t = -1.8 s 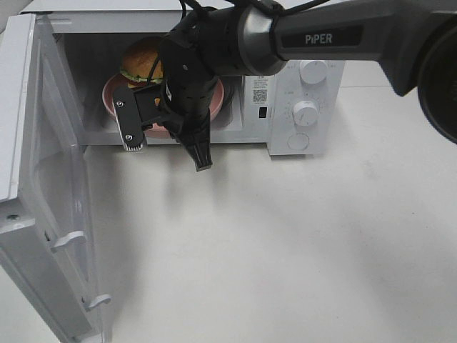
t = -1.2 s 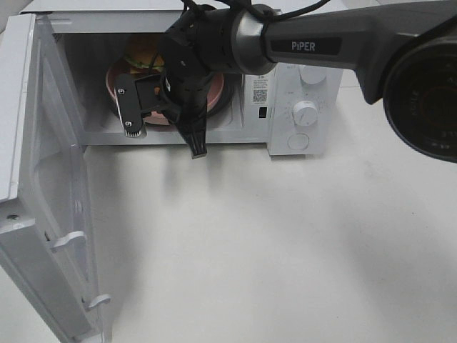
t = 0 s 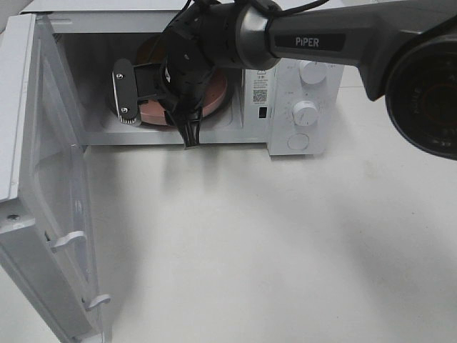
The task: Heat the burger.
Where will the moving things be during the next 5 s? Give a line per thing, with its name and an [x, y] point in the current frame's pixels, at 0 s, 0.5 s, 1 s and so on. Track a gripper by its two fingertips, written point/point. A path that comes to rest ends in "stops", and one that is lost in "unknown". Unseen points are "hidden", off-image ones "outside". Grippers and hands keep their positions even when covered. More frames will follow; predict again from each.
right gripper: [173, 100]/[174, 123] [179, 74]/[181, 135] [186, 49]/[188, 147] [233, 50]/[214, 161] [304, 61]/[252, 178] [365, 100]/[321, 194] [441, 145]/[422, 219] outside outside outside outside

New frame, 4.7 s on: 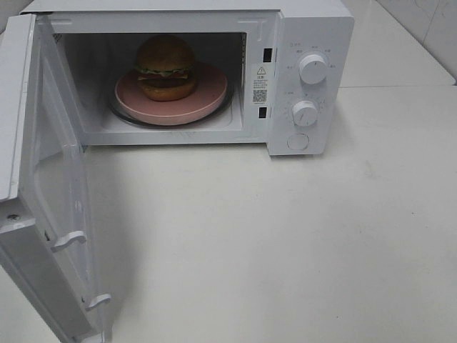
white microwave door: [49, 179] [49, 179] [49, 179] [49, 179] [49, 179] [49, 179] [49, 179] [49, 179] [49, 179] [49, 179] [94, 163]

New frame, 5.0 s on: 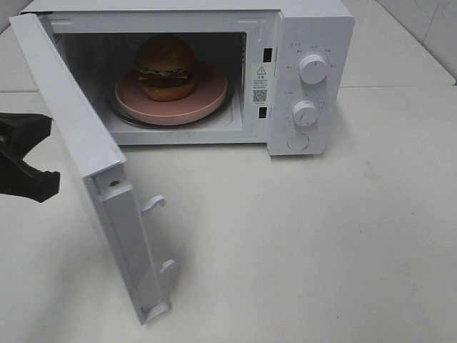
white microwave door: [94, 163] [126, 139] [145, 117] [151, 103] [153, 93] [153, 89] stops
left gripper: [49, 119]/[51, 127] [107, 109]/[111, 118] [153, 85]/[157, 92] [180, 60]/[184, 65] [202, 42]/[207, 46] [225, 30]/[230, 33] [239, 36]/[244, 39] [257, 66]/[262, 70] [245, 118]/[251, 122] [188, 158]/[194, 161] [137, 165]/[142, 168]

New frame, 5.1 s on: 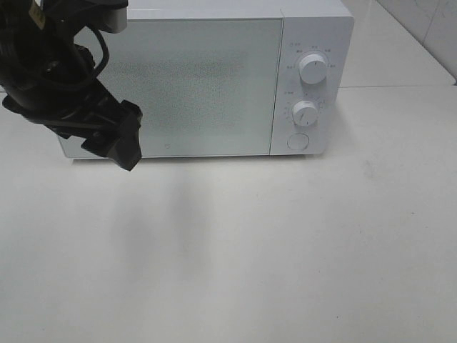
left gripper: [126, 165]/[132, 167] [77, 152]/[83, 152] [24, 141]/[30, 141] outside outside outside outside outside outside outside outside

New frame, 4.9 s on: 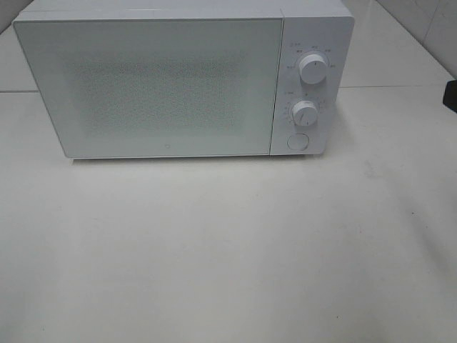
right gripper: [445, 96]/[450, 87] [393, 76]/[399, 69] [376, 106]/[437, 100] [328, 128]/[392, 126] [303, 123]/[365, 123] [290, 113]/[346, 114] [284, 110]/[334, 111] [280, 114]/[327, 114] [289, 111]/[320, 113] [292, 108]/[317, 115] [296, 106]/[313, 118]

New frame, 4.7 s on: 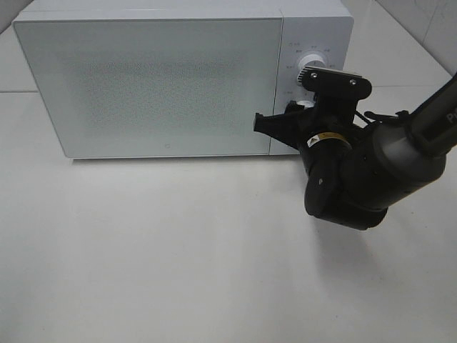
right gripper: [292, 108]/[317, 116] [298, 105]/[310, 120] [304, 102]/[302, 124] [307, 101]/[298, 125] [308, 101]/[297, 124] [307, 101]/[297, 125] [305, 101]/[298, 126] [298, 96]/[294, 143] [289, 110]/[286, 157] [286, 131]/[268, 161] outside

